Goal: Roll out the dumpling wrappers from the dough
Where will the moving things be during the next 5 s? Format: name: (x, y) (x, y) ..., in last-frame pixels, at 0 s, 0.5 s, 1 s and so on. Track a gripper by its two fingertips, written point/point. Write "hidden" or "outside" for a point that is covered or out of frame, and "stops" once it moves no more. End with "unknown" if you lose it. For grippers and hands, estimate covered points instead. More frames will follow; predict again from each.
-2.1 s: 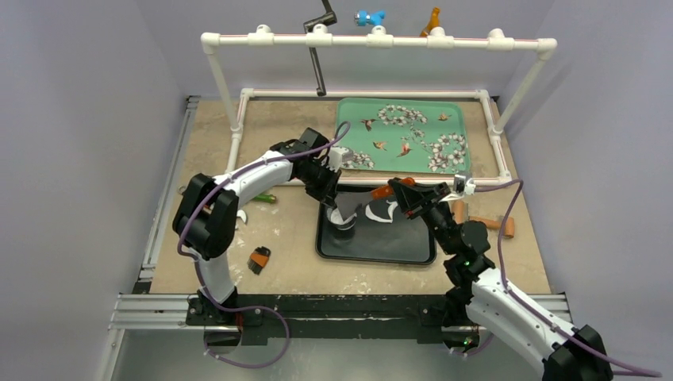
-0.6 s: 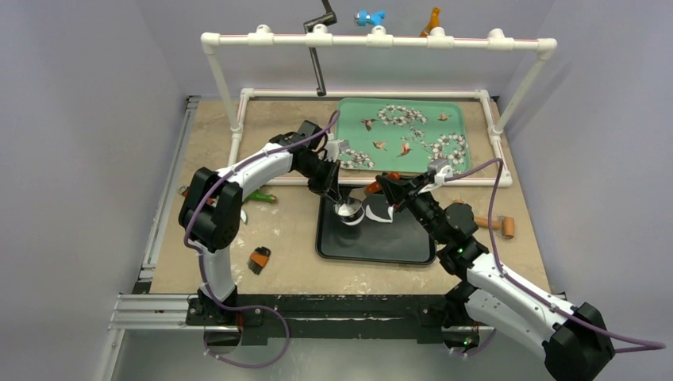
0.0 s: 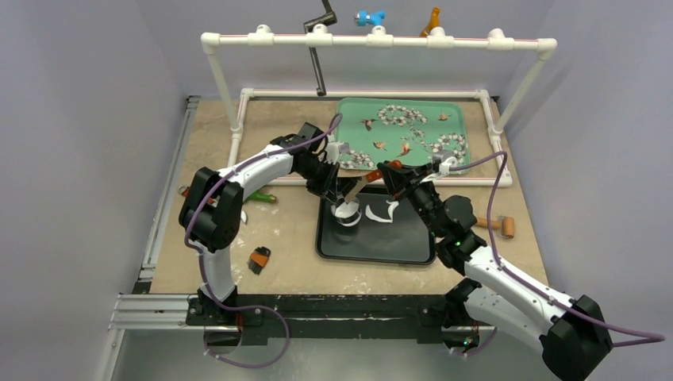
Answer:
metal ring cutter: (347, 213) (344, 209) (342, 205) (341, 193) (341, 192) (340, 197) (341, 199) (341, 219) (339, 236) (328, 220) (305, 209)
round white dough wrapper: (346, 211) (343, 207) (342, 204) (342, 194) (341, 193) (340, 197) (342, 200) (350, 215) (352, 212) (355, 207) (358, 201)
metal scraper with orange handle: (369, 180) (366, 185) (379, 166) (383, 200) (367, 227) (362, 216) (366, 213) (371, 214) (373, 209) (376, 206) (378, 201)
robot's left gripper: (336, 202)/(337, 203) (334, 198)/(335, 198) (332, 196)/(333, 196) (333, 186)/(333, 186) (331, 184)/(332, 184) (331, 189)/(331, 190) (333, 193)/(333, 193) (334, 213)/(335, 213) (331, 227)/(332, 227) (320, 211)/(320, 211) (296, 202)/(296, 202)
robot's right gripper: (380, 163)/(383, 161) (376, 168)/(380, 166) (402, 147)/(405, 147) (405, 178)/(407, 179) (386, 206)/(388, 208) (388, 195)/(389, 197) (392, 196)/(394, 198) (395, 199)/(396, 201) (394, 195)/(396, 198) (396, 191)/(397, 192) (400, 185)/(402, 186)

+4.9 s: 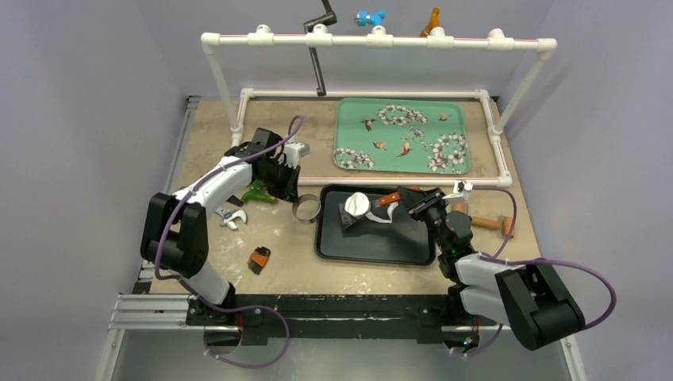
round white dough wrapper: (356, 204) (367, 178) (385, 150) hidden hidden hidden (390, 146) stops
metal scraper with orange handle: (376, 204) (389, 179) (405, 152) hidden (385, 123) (373, 150) (360, 181) hidden (340, 239) stops
robot's left gripper: (298, 202)/(299, 203) (287, 203)/(288, 204) (285, 199)/(290, 204) (283, 188)/(290, 194) (281, 187)/(288, 193) (281, 187)/(288, 193) (277, 183)/(286, 190) (276, 182)/(285, 189) (276, 183)/(285, 191) (275, 180)/(285, 188) (246, 174)/(262, 176)
robot's right gripper: (399, 187)/(400, 188) (411, 166)/(413, 167) (426, 145)/(427, 147) (445, 112)/(448, 114) (372, 124)/(375, 122) (391, 105)/(395, 104) (327, 187)/(329, 183) (315, 238)/(316, 234) (318, 280)/(319, 253) (300, 238)/(312, 204) (418, 167)/(448, 176)

